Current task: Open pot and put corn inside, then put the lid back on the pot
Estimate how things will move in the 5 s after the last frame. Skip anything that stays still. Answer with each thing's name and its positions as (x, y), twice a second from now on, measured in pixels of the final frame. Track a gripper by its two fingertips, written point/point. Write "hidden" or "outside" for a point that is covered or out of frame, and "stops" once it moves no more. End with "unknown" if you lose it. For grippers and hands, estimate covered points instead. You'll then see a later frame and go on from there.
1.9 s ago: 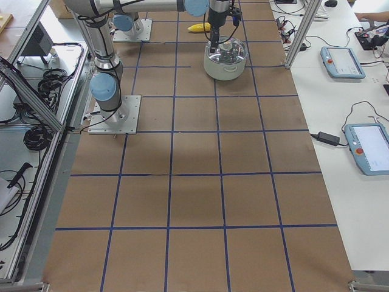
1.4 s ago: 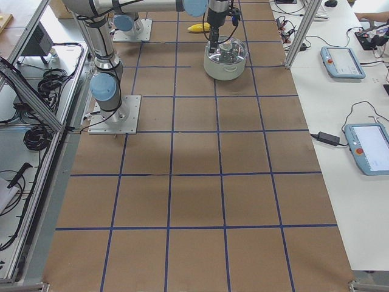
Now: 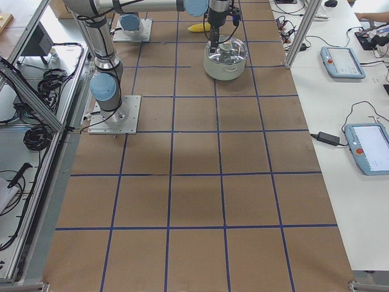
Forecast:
robot's left gripper: (206, 9)/(206, 16) (204, 16)/(204, 23) (205, 18)/(205, 25) (205, 19)/(205, 27) (203, 20)/(204, 27) (204, 20)/(204, 27) (205, 22)/(205, 25) (206, 11)/(206, 13) outside outside outside
robot's right gripper: (212, 41)/(212, 53) (212, 40)/(213, 52) (212, 40)/(213, 52) (213, 36)/(214, 48) (220, 26)/(220, 37) (224, 31)/(225, 40) (227, 35)/(227, 45) (228, 38)/(228, 47) (225, 41)/(226, 49) (225, 41)/(225, 47) (228, 34)/(228, 40)

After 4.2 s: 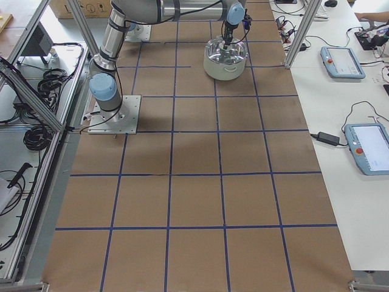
glass pot lid: (227, 50) (229, 46) (231, 44) (239, 64) (244, 76) (243, 78) (243, 78) (244, 78) (244, 74) (243, 69) (240, 60)
yellow corn cob: hidden hidden hidden hidden (200, 5) (206, 17) (214, 30) (223, 44) (225, 50) (225, 55) (226, 58)
robot's left gripper: outside outside outside outside (203, 1)/(203, 2) (211, 18)/(211, 19) (224, 34)/(224, 35) (232, 41)/(232, 42) (232, 42)/(232, 47) (233, 31)/(234, 40) (224, 15)/(223, 23)
robot's right gripper: (225, 42)/(225, 49) (226, 40)/(226, 45) (230, 35)/(231, 41) (241, 56)/(242, 63) (242, 68)/(243, 76) (242, 69)/(243, 76) (242, 69)/(244, 76) (243, 69)/(244, 76) (243, 68)/(244, 76) (244, 64)/(245, 71) (240, 50)/(240, 57)

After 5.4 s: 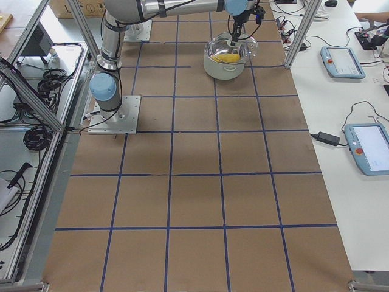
glass pot lid: (233, 48) (226, 45) (226, 45) (227, 45) (227, 44) (227, 45) (227, 47) stops
robot's left gripper: (211, 2)/(210, 9) outside/(205, 1) outside outside outside outside outside outside stops
robot's right gripper: (233, 39)/(233, 45) (225, 36)/(224, 41) (227, 37)/(226, 43) (227, 38)/(227, 43) (227, 36)/(227, 41) (227, 36)/(227, 42) (226, 38)/(226, 44) stops

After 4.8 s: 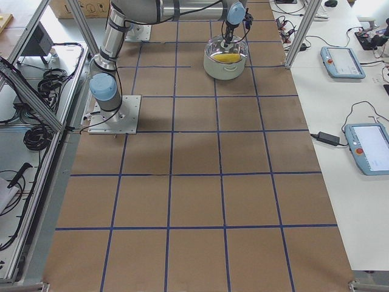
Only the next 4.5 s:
robot's right gripper: (226, 41)/(226, 47) (226, 41)/(225, 47) (225, 41)/(225, 47) (226, 40)/(225, 47) (229, 38)/(229, 47) (231, 40)/(231, 50) (231, 42)/(230, 51) (231, 41)/(231, 50) (233, 34)/(234, 44) (225, 32)/(229, 43)

